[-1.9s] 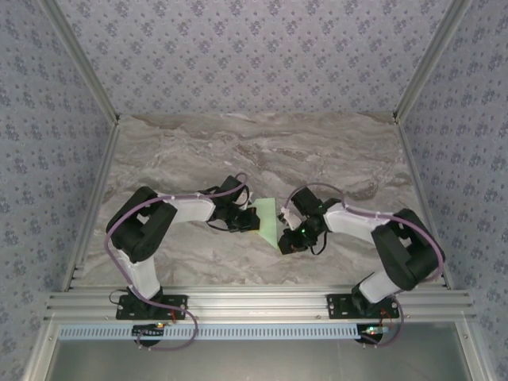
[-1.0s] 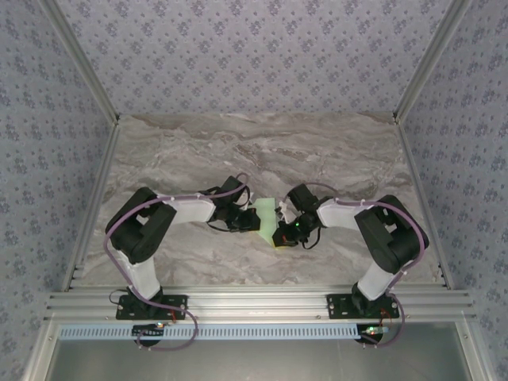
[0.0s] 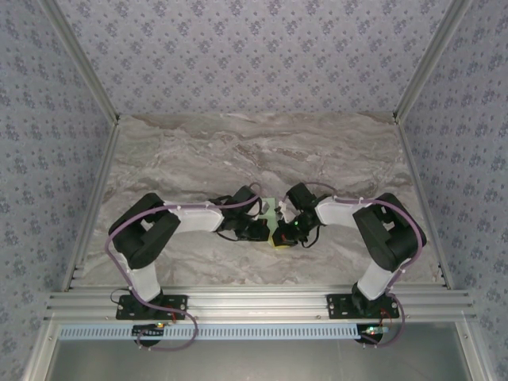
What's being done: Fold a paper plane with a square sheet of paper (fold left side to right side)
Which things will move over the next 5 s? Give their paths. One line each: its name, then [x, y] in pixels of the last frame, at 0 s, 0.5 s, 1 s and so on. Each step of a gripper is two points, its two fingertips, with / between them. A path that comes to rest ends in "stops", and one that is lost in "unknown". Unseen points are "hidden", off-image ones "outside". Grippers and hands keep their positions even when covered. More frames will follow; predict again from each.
robot's left gripper: [267, 239]/[267, 239] [266, 238]/[266, 238] [255, 228]/[255, 228] [244, 218]/[245, 218] [230, 218]/[240, 215] [242, 220]/[252, 215] [243, 220]/[254, 214] [244, 219]/[256, 213] [248, 219]/[259, 213] [256, 216]/[263, 211] [258, 212]/[265, 207]
robot's right gripper: [274, 246]/[274, 246] [275, 247]/[275, 247] [275, 245]/[275, 245] [275, 244]/[275, 244] [279, 240]/[285, 239] [278, 235]/[291, 229] [275, 227]/[284, 224] [279, 223]/[279, 223] [280, 222]/[280, 222] [280, 215]/[292, 210] [271, 242]/[283, 233]

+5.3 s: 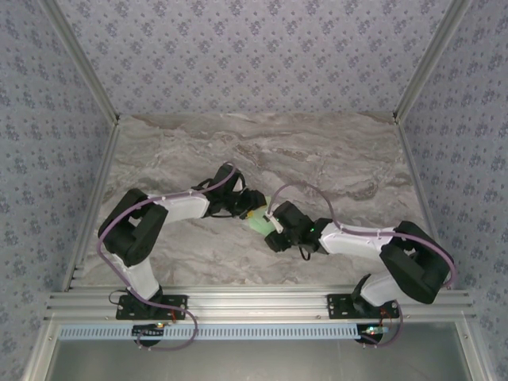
robot's left gripper: [258, 211]/[266, 205] [258, 211]/[266, 205] [252, 207]/[262, 200] [244, 211]/[251, 206] [253, 216]/[261, 212] [257, 219]/[265, 214] stops
robot's right gripper: [270, 239]/[281, 230] [271, 237]/[278, 231] [273, 234]/[274, 234] [273, 233]/[273, 233] [273, 233]/[273, 233] [272, 235]/[272, 235] [271, 234]/[275, 232] [270, 223]/[275, 223] [269, 222]/[270, 222] [273, 222]/[273, 222] [274, 223]/[274, 223]

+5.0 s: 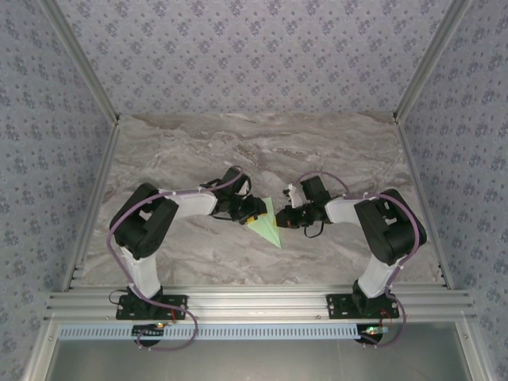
robot's left gripper: [256, 218]/[265, 214] [258, 211]/[262, 209] [268, 208]/[270, 207] [267, 213]/[269, 212] stops
robot's right gripper: [274, 223]/[274, 223] [274, 224]/[274, 224] [274, 224]/[274, 224] [274, 224]/[274, 224] [275, 219]/[279, 219] [266, 226]/[269, 225] [268, 235]/[271, 235] [269, 238]/[273, 238] [272, 242]/[275, 242] [273, 246]/[276, 246] [276, 251]/[280, 250]

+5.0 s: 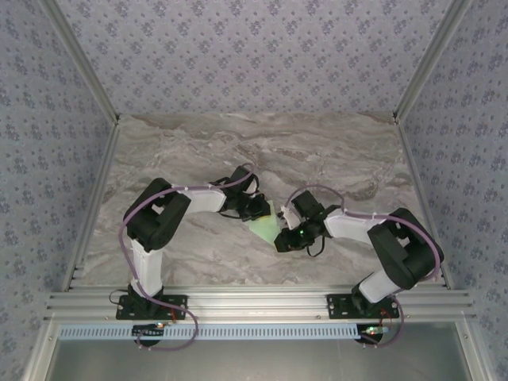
robot's left gripper: [267, 215]/[268, 215] [267, 216]/[268, 215] [267, 216]/[269, 215] [266, 209]/[267, 209] [274, 227]/[274, 227] [274, 229]/[274, 229] [266, 216]/[266, 216] [256, 202]/[256, 202] [242, 190]/[245, 189] [244, 208]/[252, 205] [253, 212]/[261, 209]
robot's right gripper: [277, 251]/[280, 250] [284, 254]/[284, 254] [275, 241]/[275, 241] [277, 242]/[277, 242] [277, 242]/[277, 242] [277, 242]/[277, 242] [278, 242]/[278, 242] [278, 242]/[278, 242] [276, 241]/[276, 241] [277, 215]/[289, 215] [284, 217]/[298, 216]

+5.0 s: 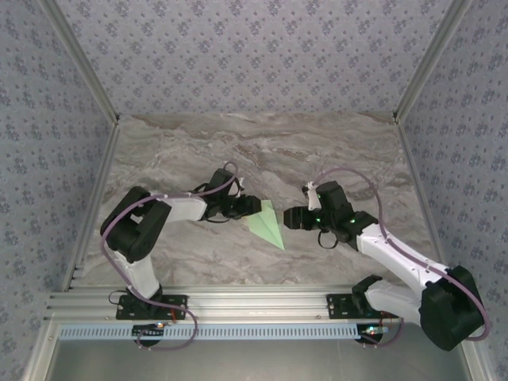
light green folded paper: [264, 221] [265, 221] [270, 205] [274, 188] [277, 176] [280, 179] hidden [278, 214] [273, 222] stops
robot's left gripper: [253, 212]/[261, 209] [261, 207]/[265, 205] [268, 193]/[268, 193] [272, 157]/[272, 157] [274, 155]/[274, 155] [240, 165]/[250, 160] [196, 187]/[213, 183] [188, 192]/[206, 187] [201, 199]/[217, 193] [243, 216]/[258, 211] [260, 210]/[270, 206]
robot's right gripper: [284, 217]/[298, 216] [289, 216]/[306, 216] [292, 210]/[305, 216] [284, 206]/[291, 210] [279, 196]/[281, 197] [290, 194]/[290, 194] [299, 206]/[299, 206] [280, 222]/[280, 219] [256, 248]/[273, 225] [281, 208]/[303, 205] [294, 210]/[312, 214]

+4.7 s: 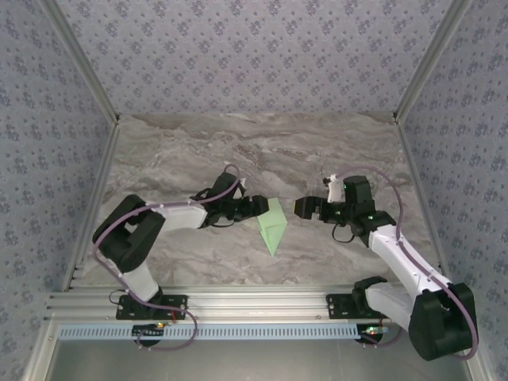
robot's left gripper: [253, 213]/[267, 208] [265, 208]/[267, 207] [262, 202]/[262, 202] [265, 198]/[265, 198] [264, 199]/[265, 199] [241, 202]/[254, 204] [269, 236]/[284, 246] [272, 232]/[289, 242] [271, 232]/[285, 241] [272, 235]/[281, 241] [273, 236]/[280, 240]
robot's right gripper: [293, 207]/[311, 210] [293, 210]/[310, 214] [285, 208]/[292, 210] [277, 202]/[280, 202] [279, 206]/[279, 206] [286, 213]/[286, 213] [287, 211]/[287, 211] [287, 213]/[287, 213] stops

